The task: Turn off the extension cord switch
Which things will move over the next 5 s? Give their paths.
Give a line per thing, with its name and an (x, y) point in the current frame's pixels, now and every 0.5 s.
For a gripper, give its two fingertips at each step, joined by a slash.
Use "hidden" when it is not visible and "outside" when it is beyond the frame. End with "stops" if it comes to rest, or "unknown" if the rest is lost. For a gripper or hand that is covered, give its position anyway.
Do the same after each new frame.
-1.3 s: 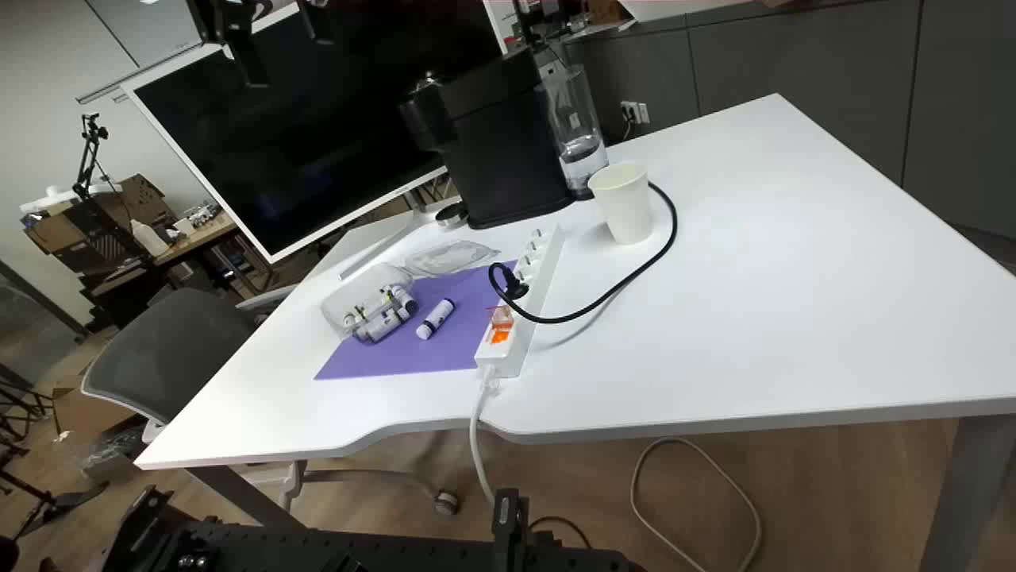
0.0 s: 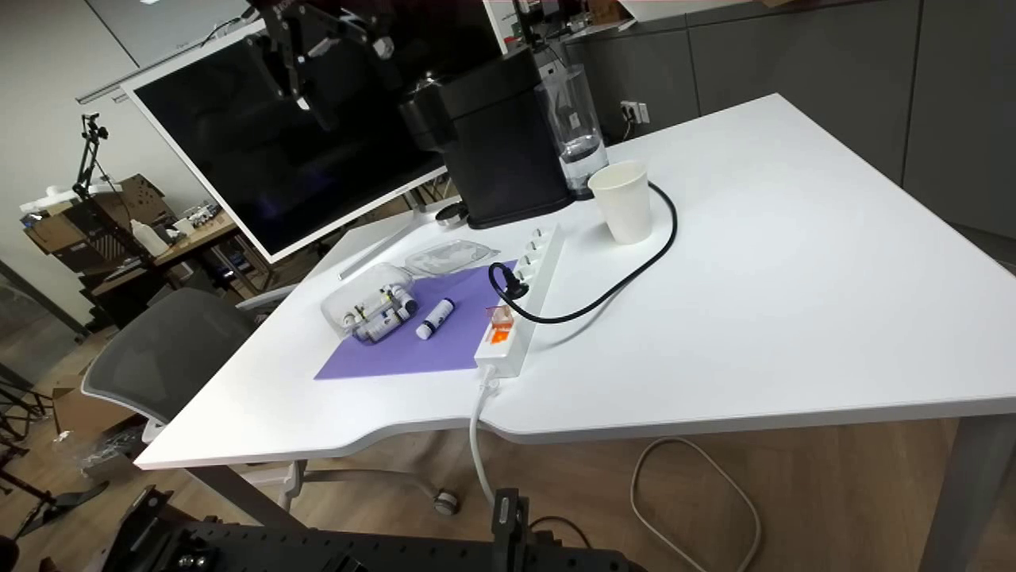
black two-finger gripper: (329, 129)/(394, 89) (376, 214)/(438, 181) (397, 296)/(459, 278) (423, 305)/(465, 293) (448, 315)/(472, 309) (473, 328)/(482, 323) (493, 333)/(501, 328) (495, 335)/(503, 330) (494, 335)/(502, 331) (485, 335)/(493, 331) (463, 324)/(471, 320)

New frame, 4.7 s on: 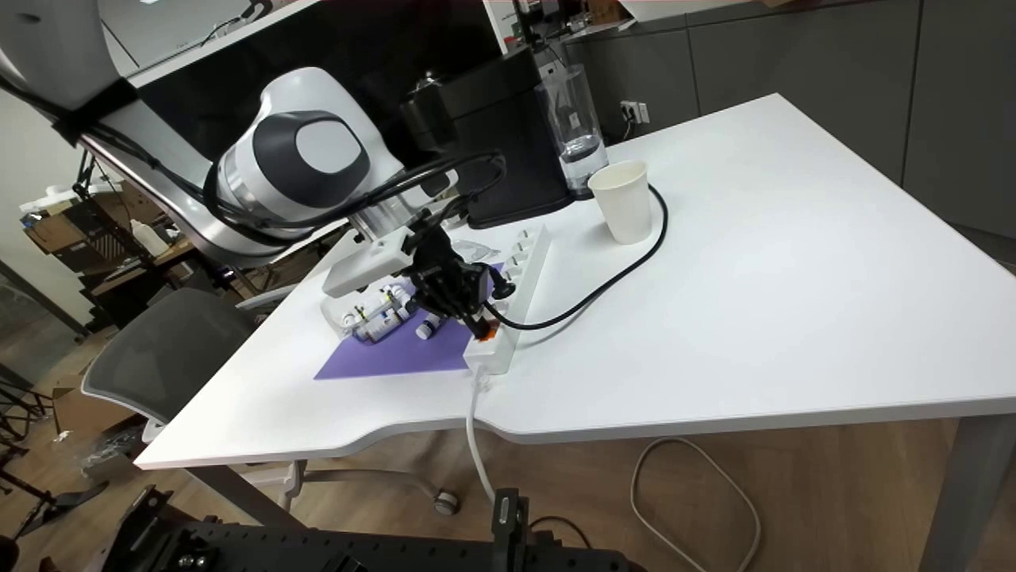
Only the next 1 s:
black two-finger gripper: (481, 335)/(489, 331) (445, 312)/(454, 306) (373, 248)/(402, 227)

